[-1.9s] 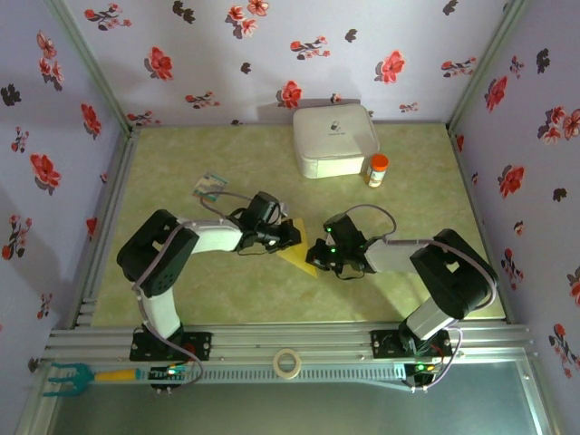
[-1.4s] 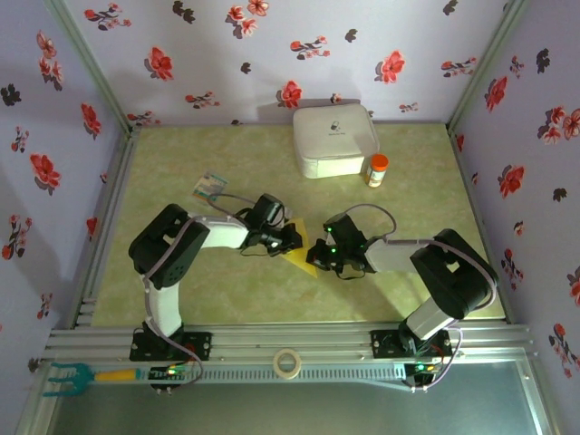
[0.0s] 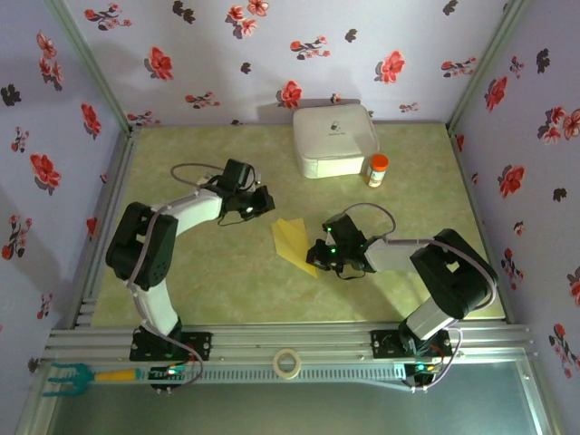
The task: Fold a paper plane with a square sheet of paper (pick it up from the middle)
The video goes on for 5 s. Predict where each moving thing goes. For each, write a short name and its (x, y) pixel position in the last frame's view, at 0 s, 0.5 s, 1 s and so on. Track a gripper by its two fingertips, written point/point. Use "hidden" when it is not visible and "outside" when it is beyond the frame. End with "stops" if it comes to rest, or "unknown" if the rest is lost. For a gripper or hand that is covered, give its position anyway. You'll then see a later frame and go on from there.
robot's left gripper: (275, 205)/(275, 205) (302, 231)/(302, 231) (301, 236)/(301, 236) (302, 236)/(302, 236) (302, 235)/(302, 235) (301, 235)/(301, 235) (301, 235)/(301, 235) (302, 235)/(302, 235) (304, 233)/(304, 233) (303, 232)/(303, 232) (294, 235)/(294, 235)
robot's right gripper: (308, 255)/(308, 256) (308, 255)/(308, 256) (309, 255)/(309, 255) (306, 250)/(307, 250) (306, 253)/(307, 253) (304, 249)/(304, 249) (309, 262)/(309, 263) (323, 271)/(324, 272) (322, 255)/(327, 258) (319, 249)/(326, 254) (315, 251)/(323, 256)

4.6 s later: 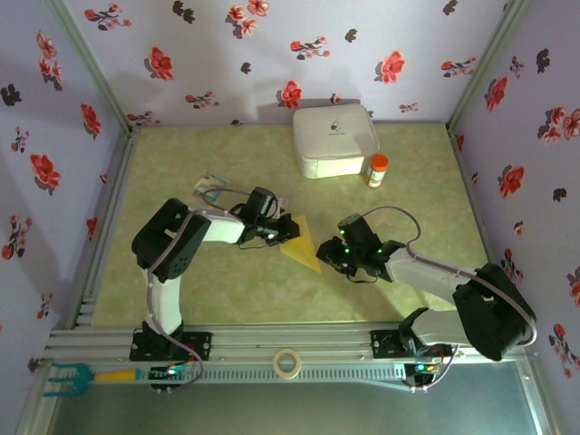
robot's left gripper: (302, 233)/(302, 233) (293, 235)/(293, 235) (290, 236)/(290, 236) (290, 236)/(290, 236) (290, 236)/(290, 236) (290, 236)/(291, 236) (290, 236)/(291, 236) (290, 236)/(291, 236) (291, 236)/(291, 236) (291, 236)/(291, 236) (291, 230)/(294, 228)
robot's right gripper: (319, 250)/(326, 254) (316, 252)/(323, 256) (317, 253)/(326, 259) (313, 256)/(321, 262) (308, 262)/(315, 268) (305, 260)/(312, 265) (305, 259)/(312, 265) (306, 266)/(313, 271) (301, 257)/(308, 263) (300, 256)/(303, 259) (302, 259)/(303, 259)

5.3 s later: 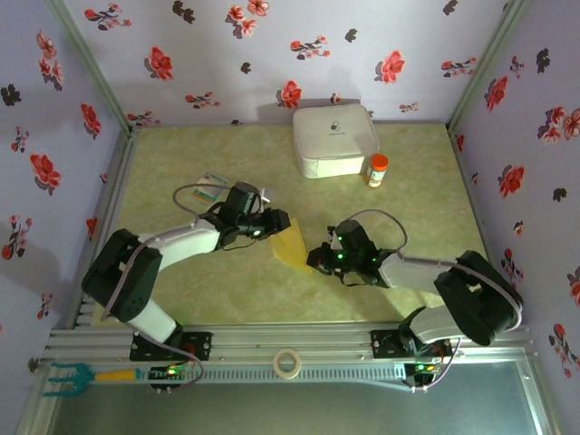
yellow folded paper: (289, 244) (312, 220) (324, 214) (310, 232) (307, 237) (307, 241) (307, 246) (306, 250) stops
robot's left gripper: (285, 224)/(292, 221) (264, 216)/(272, 214) (235, 220)/(243, 217) (221, 223)/(229, 218) (234, 227)/(237, 225) (247, 230)/(248, 229) (279, 226)/(279, 226) (304, 232)/(304, 232) (300, 242)/(300, 242) stops
robot's right gripper: (305, 256)/(306, 257) (323, 238)/(324, 238) (332, 233)/(333, 233) (299, 259)/(309, 252) (318, 244)/(321, 245) (305, 249)/(305, 249) (300, 253)/(302, 255) (325, 244)/(328, 247) (320, 250)/(327, 255) (312, 248)/(318, 254) (310, 237)/(316, 242)

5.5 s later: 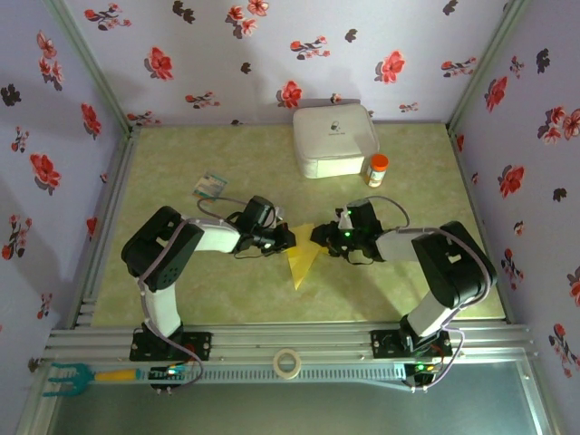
robot's left gripper: (298, 242)/(298, 242) (298, 242)/(298, 242) (298, 242)/(298, 242) (296, 239)/(298, 238) (302, 245)/(311, 245) (304, 259)/(316, 266) (301, 260)/(310, 267) (302, 261)/(304, 263) stops

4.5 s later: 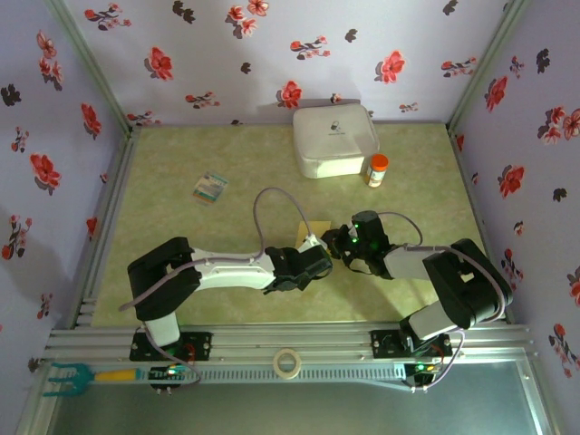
robot's left gripper: (303, 261)/(303, 261) (303, 261)/(303, 261) (304, 262)/(304, 262) (300, 266)/(300, 266) (297, 267)/(297, 267) (298, 267)/(298, 267) (295, 268)/(297, 270) (289, 266)/(298, 273) (293, 261)/(301, 268) (292, 263)/(296, 266) (294, 264)/(294, 264)
robot's right gripper: (320, 235)/(321, 237) (319, 233)/(321, 236) (321, 233)/(324, 238) (332, 228)/(338, 235) (329, 229)/(336, 236) (314, 232)/(322, 241) (315, 238)/(318, 242) (314, 237)/(314, 238) stops

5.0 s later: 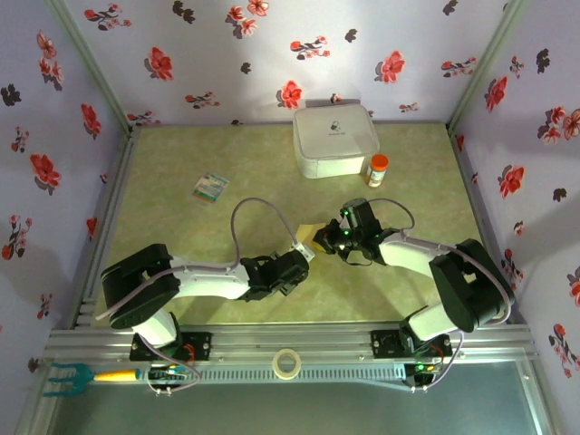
robot's right gripper: (313, 236)/(313, 236) (312, 235)/(315, 238) (319, 232)/(327, 240) (332, 227)/(341, 235) (327, 232)/(336, 240) (320, 229)/(329, 238) (314, 228)/(324, 236) (314, 237)/(325, 245) stops

